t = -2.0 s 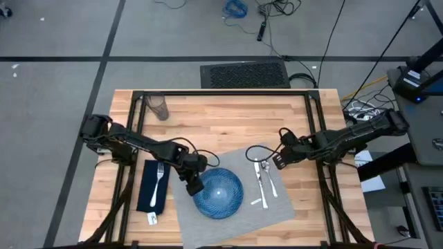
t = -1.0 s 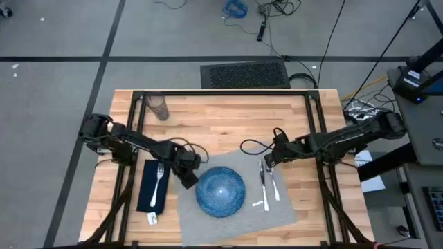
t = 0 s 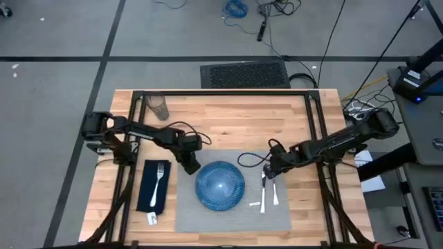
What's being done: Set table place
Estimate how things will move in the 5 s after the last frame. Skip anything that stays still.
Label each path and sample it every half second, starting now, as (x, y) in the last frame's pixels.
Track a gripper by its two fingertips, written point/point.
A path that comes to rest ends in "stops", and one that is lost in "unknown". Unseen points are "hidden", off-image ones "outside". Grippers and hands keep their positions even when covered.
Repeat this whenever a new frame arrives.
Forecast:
right gripper: (264, 174)/(269, 177) (264, 177)/(268, 179) (263, 179)/(267, 180) (263, 178)/(267, 180) (265, 177)/(269, 179) (269, 176)/(272, 179) (273, 176)/(276, 178) (273, 176)/(275, 179) stops

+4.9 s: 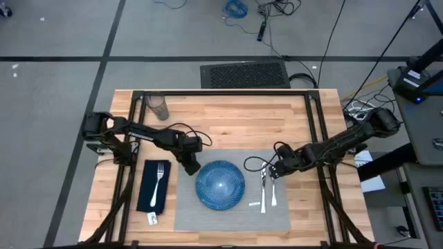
translucent gray drinking glass: (157, 106) (157, 106) (157, 106) (157, 106) (157, 106) (162, 107) (167, 109) (204, 102) (235, 118) (233, 127) (233, 128)
left gripper: (188, 166)/(186, 167) (190, 164)/(188, 165) (196, 146)/(193, 147) (190, 116)/(181, 119) (170, 101)/(161, 107) (172, 105)/(166, 109) (175, 110)/(171, 112) (210, 104)/(208, 107) (239, 123)/(236, 124) (236, 131)/(233, 132) (236, 127)/(228, 129)
right gripper: (270, 176)/(273, 178) (269, 175)/(272, 178) (267, 172)/(270, 174) (260, 167)/(263, 169) (255, 149)/(256, 151) (263, 142)/(264, 144) (271, 134)/(272, 136) (298, 113)/(300, 116) (311, 109)/(313, 115) (308, 110)/(309, 116) (299, 108)/(302, 114)

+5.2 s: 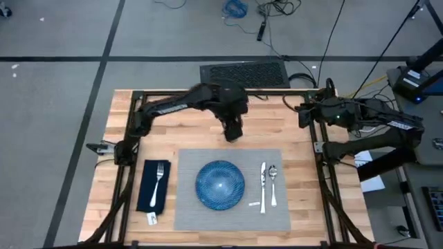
translucent gray drinking glass: (233, 128) (233, 128) (233, 128) (234, 131) (238, 133) (257, 134) (279, 134) stops
left gripper: (236, 126)/(226, 128) (221, 128)/(210, 130) (206, 130)/(195, 133) (206, 131)/(195, 134) (206, 133)/(195, 136) (206, 135)/(195, 138) (206, 136)/(195, 138) (206, 136)/(195, 138) (204, 132)/(195, 136) (191, 122)/(187, 129) (171, 123)/(176, 130)
right gripper: (295, 107)/(300, 113) (272, 107)/(278, 114) (250, 107)/(256, 115) (245, 120)/(249, 124) (243, 129)/(246, 131) (262, 128)/(265, 130) (284, 128)/(287, 130) (279, 126)/(283, 129) (277, 123)/(283, 128) (288, 118)/(293, 124) (307, 115)/(310, 121)

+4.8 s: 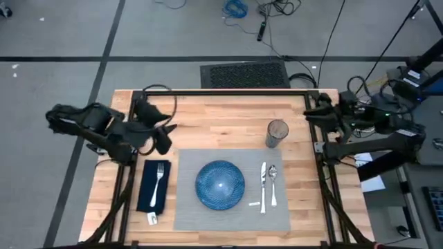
left gripper: (172, 116)/(177, 125) (170, 132)/(173, 138) (174, 142)/(175, 147) (176, 148)/(176, 151) (177, 151)/(177, 156) stops
right gripper: (303, 113)/(306, 120) (314, 119)/(316, 124) (286, 136)/(288, 141) (283, 140)/(284, 143) (279, 153)/(280, 157) (277, 156)/(279, 161) stops

